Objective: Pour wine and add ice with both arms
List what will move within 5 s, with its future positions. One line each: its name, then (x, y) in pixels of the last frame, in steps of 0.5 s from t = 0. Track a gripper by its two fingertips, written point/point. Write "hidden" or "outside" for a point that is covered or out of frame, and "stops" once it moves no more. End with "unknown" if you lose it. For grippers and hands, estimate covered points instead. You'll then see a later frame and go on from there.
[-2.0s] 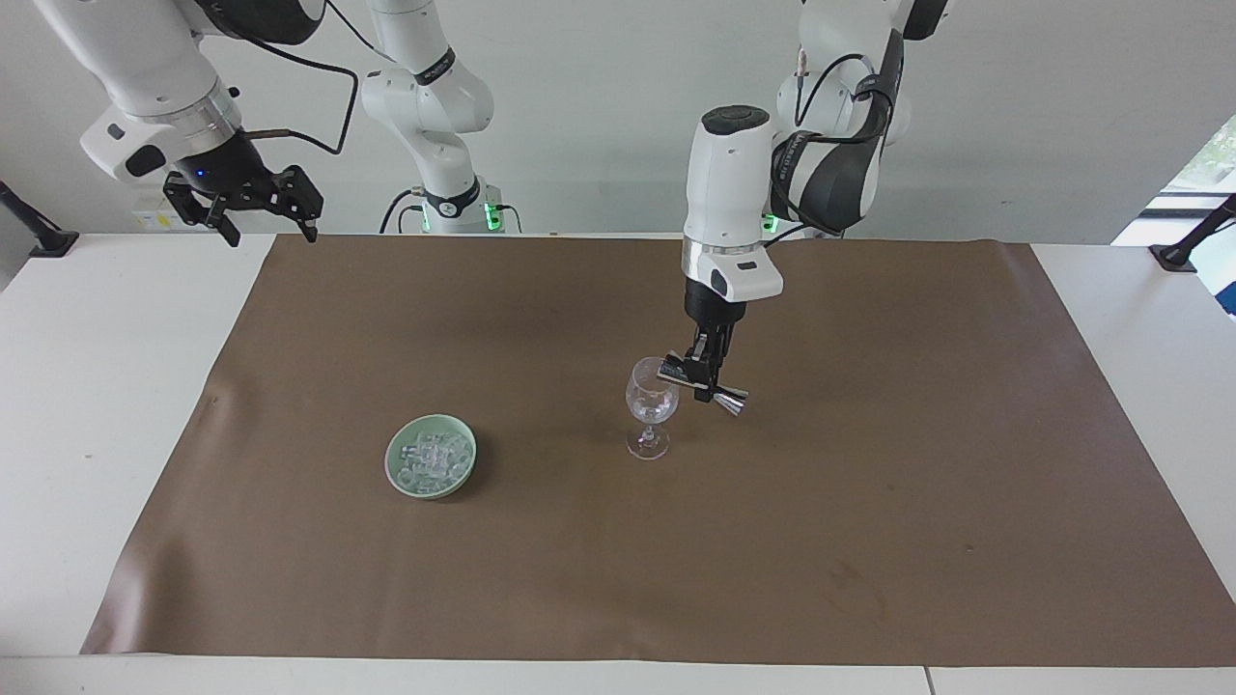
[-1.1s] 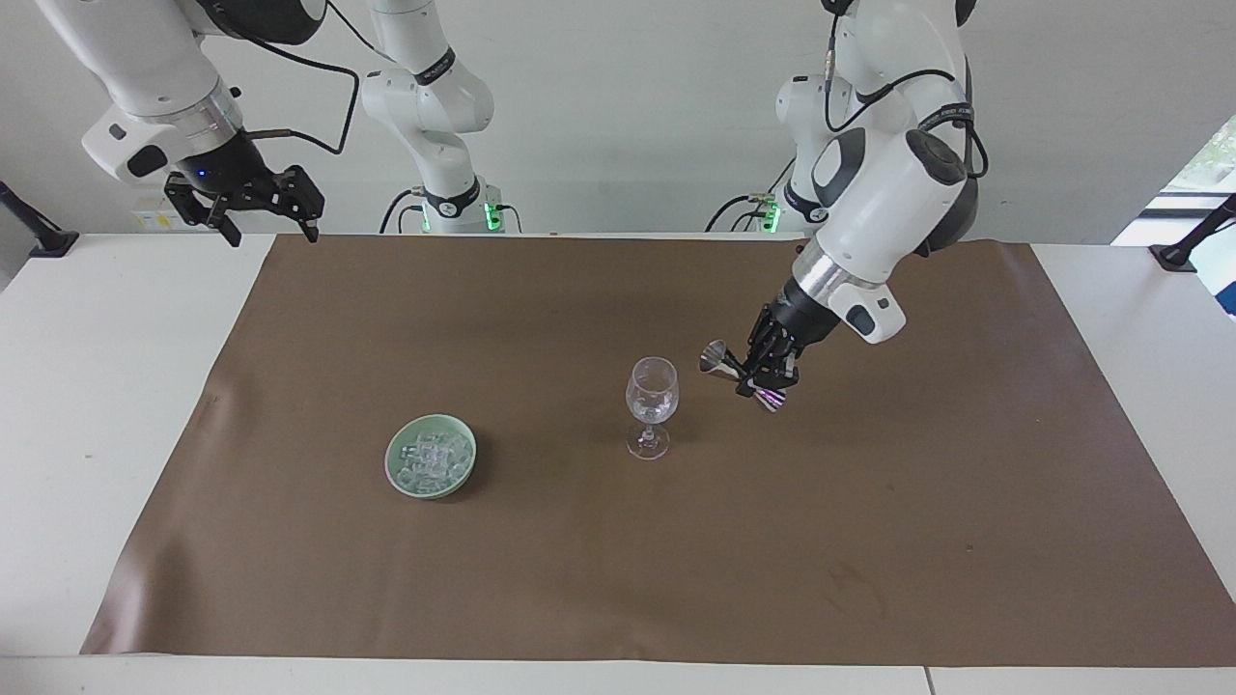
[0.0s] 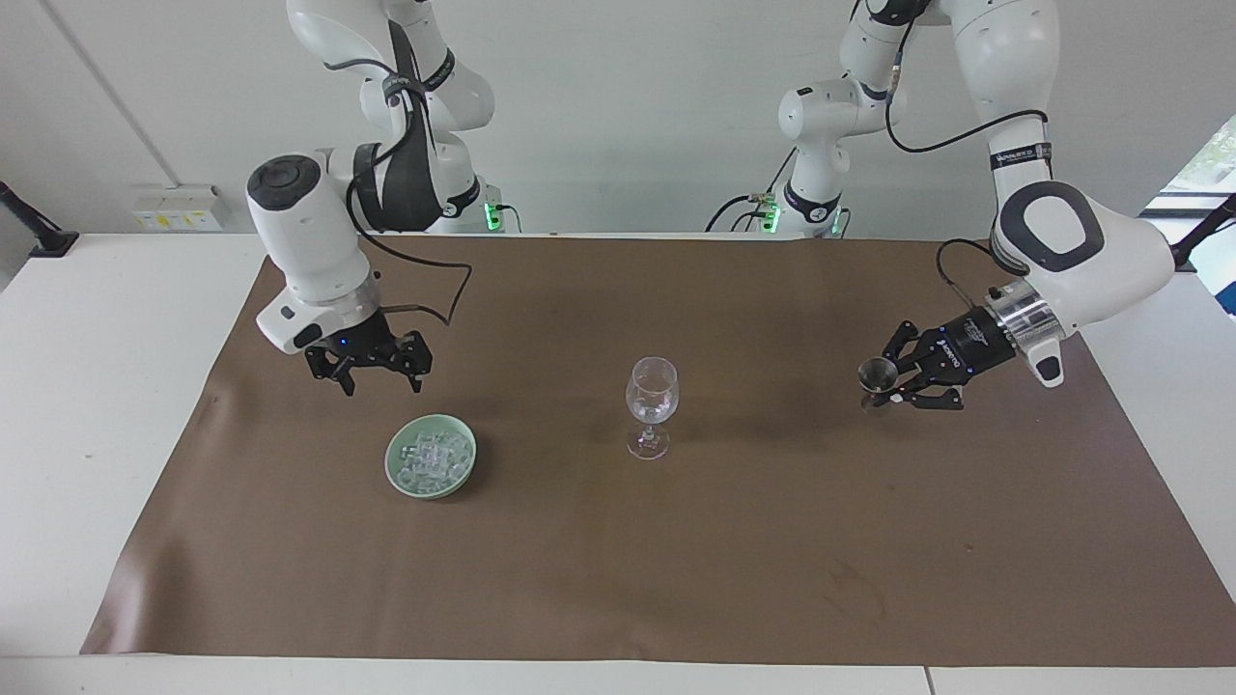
metal jigger: (877, 380) (894, 386) (920, 394) (927, 402) (924, 410) (921, 417) stops
clear ice cube: (431, 456) (431, 456) (431, 456) (431, 456) (431, 456) (427, 456) (455, 433) (560, 398) (608, 377) (628, 368) (650, 357)
robot's left gripper: (877, 404)/(869, 391) (896, 407)/(888, 395) (918, 415)/(908, 405) (930, 423)/(919, 414) (935, 431)/(923, 422) (925, 436)/(913, 428) (921, 440)/(909, 431) (919, 442)/(907, 434) (929, 446)/(902, 429) (935, 448)/(899, 424) (948, 444)/(899, 410)
robot's right gripper: (352, 390)/(414, 387) (388, 437)/(447, 435) (405, 448)/(446, 447) (413, 455)/(445, 454) (419, 457)/(439, 456) (420, 458)/(435, 458) (446, 435)/(462, 434) (555, 397)/(572, 396) (603, 376)/(619, 376) (616, 368)/(632, 369) (646, 354)/(662, 354)

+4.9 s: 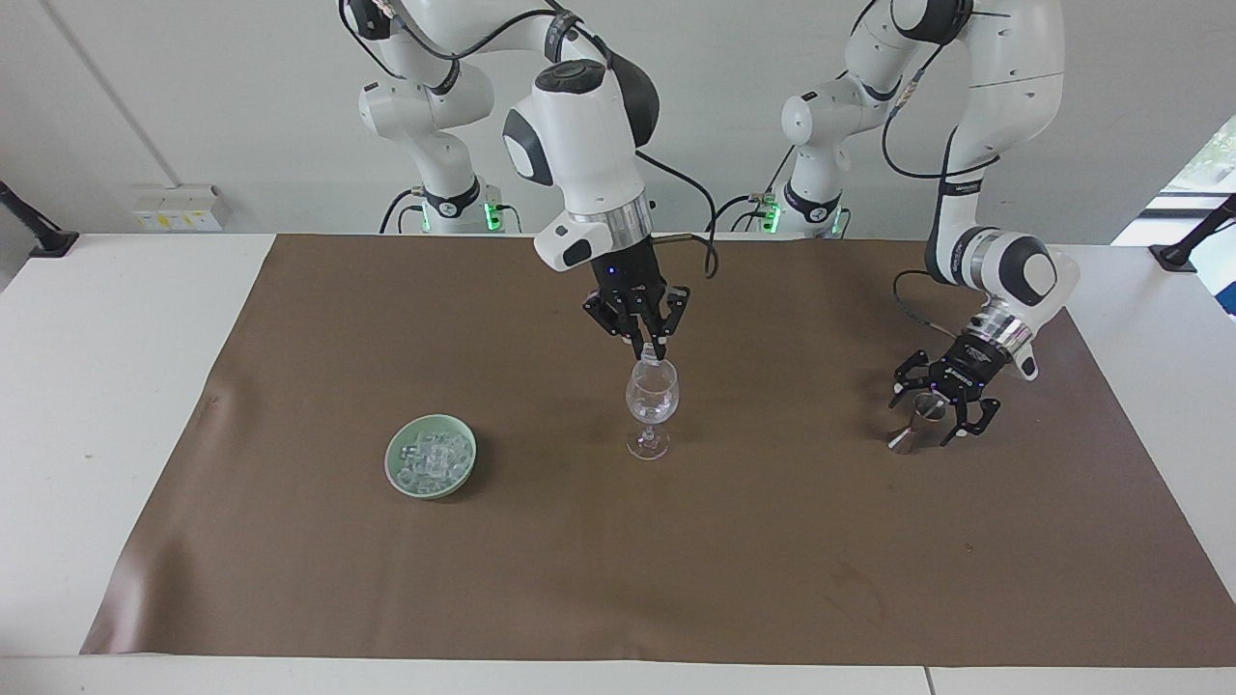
clear ice cube: (649, 357) (655, 357) (651, 364) (649, 368) (649, 369) (649, 369) (650, 393) (652, 404) stops
robot's left gripper: (946, 445)/(897, 411) (963, 425)/(921, 390) (1033, 384)/(1003, 348) (1053, 353)/(1044, 322) (1028, 340)/(1058, 323) (1006, 301)/(1056, 293) (948, 282)/(1011, 281) (948, 278)/(1012, 277) (941, 273)/(1006, 272) (942, 261)/(1008, 260) (940, 251)/(1006, 252)
robot's right gripper: (643, 356)/(658, 356) (650, 356)/(665, 356) (642, 364)/(658, 365) (643, 367)/(658, 368) (644, 369)/(660, 370) (644, 370)/(659, 370) (641, 369)/(662, 370) (633, 369)/(654, 370) (522, 326)/(561, 330) (381, 263)/(437, 265) (348, 252)/(417, 252)

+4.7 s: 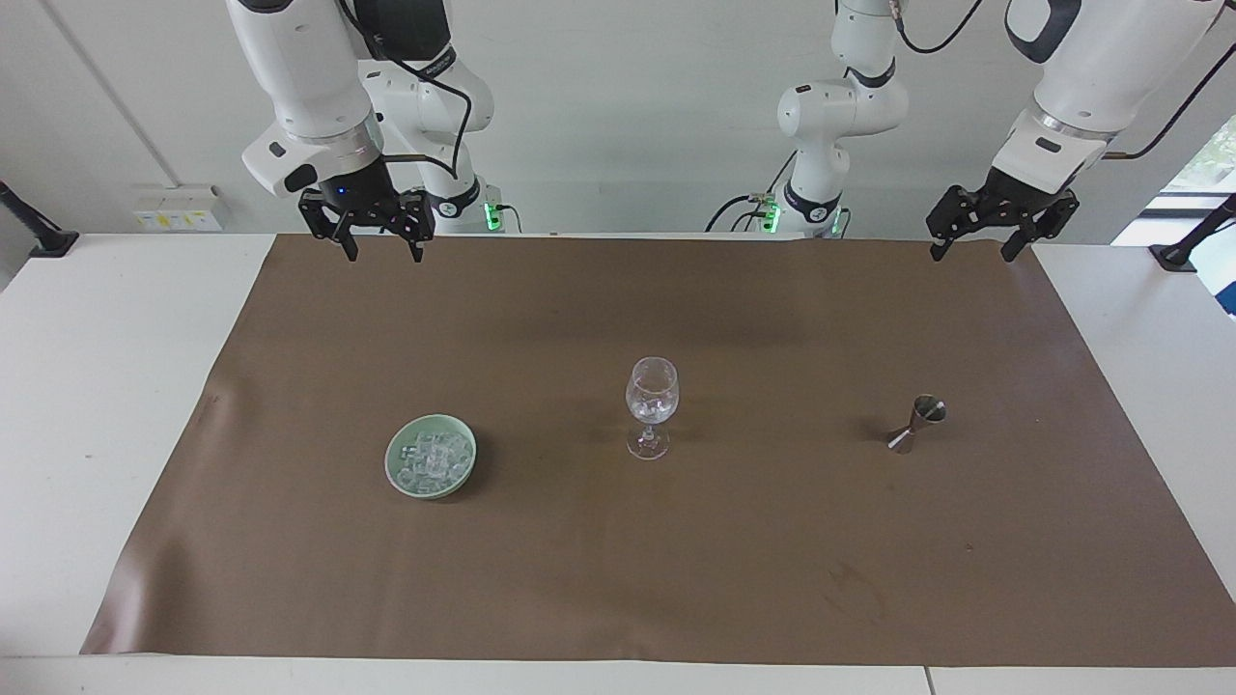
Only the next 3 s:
robot's right gripper: (356, 255)/(416, 256) (347, 253)/(415, 252) (301, 248)/(370, 247) (249, 219)/(320, 218) stops

